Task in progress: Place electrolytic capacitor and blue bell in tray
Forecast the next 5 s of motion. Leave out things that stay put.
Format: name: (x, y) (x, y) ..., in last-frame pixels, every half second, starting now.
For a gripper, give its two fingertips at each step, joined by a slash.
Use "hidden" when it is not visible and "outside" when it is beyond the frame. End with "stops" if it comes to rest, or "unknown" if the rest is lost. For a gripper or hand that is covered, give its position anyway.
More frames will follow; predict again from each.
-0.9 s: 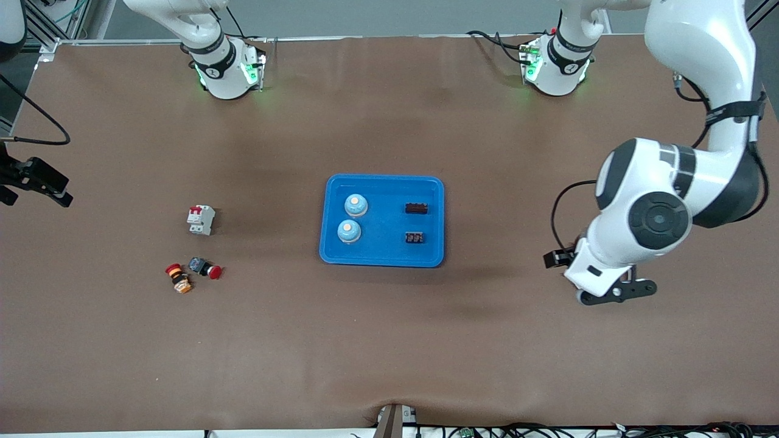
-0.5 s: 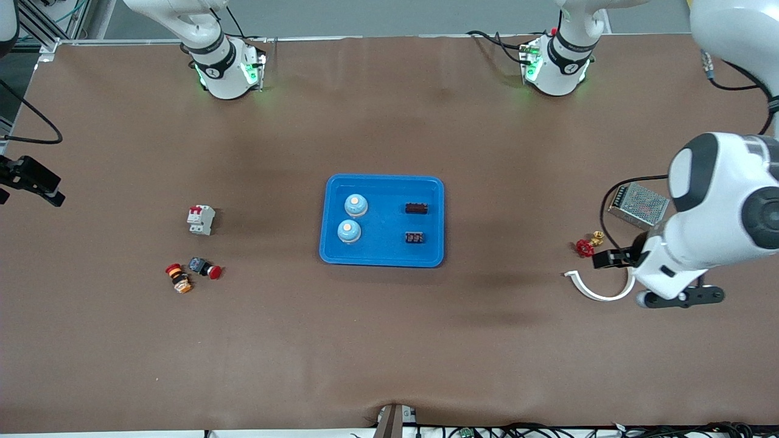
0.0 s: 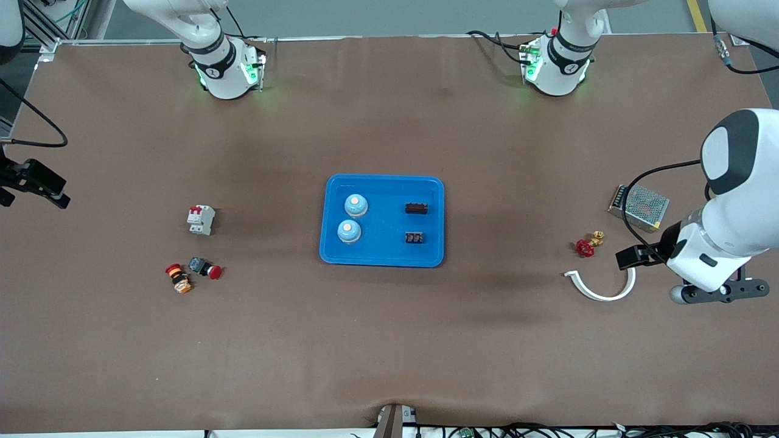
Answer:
robot's left gripper: (621, 265)/(665, 259) (633, 261)/(679, 255) (643, 244)/(690, 238) (658, 214)/(709, 210) (659, 193)/(710, 192) (651, 188)/(702, 187) (657, 189)/(709, 187) stops
robot's right gripper: (13, 202)/(65, 204) (13, 203)/(64, 205) (11, 204)/(63, 207) (5, 204)/(58, 207) (4, 204)/(57, 207) stops

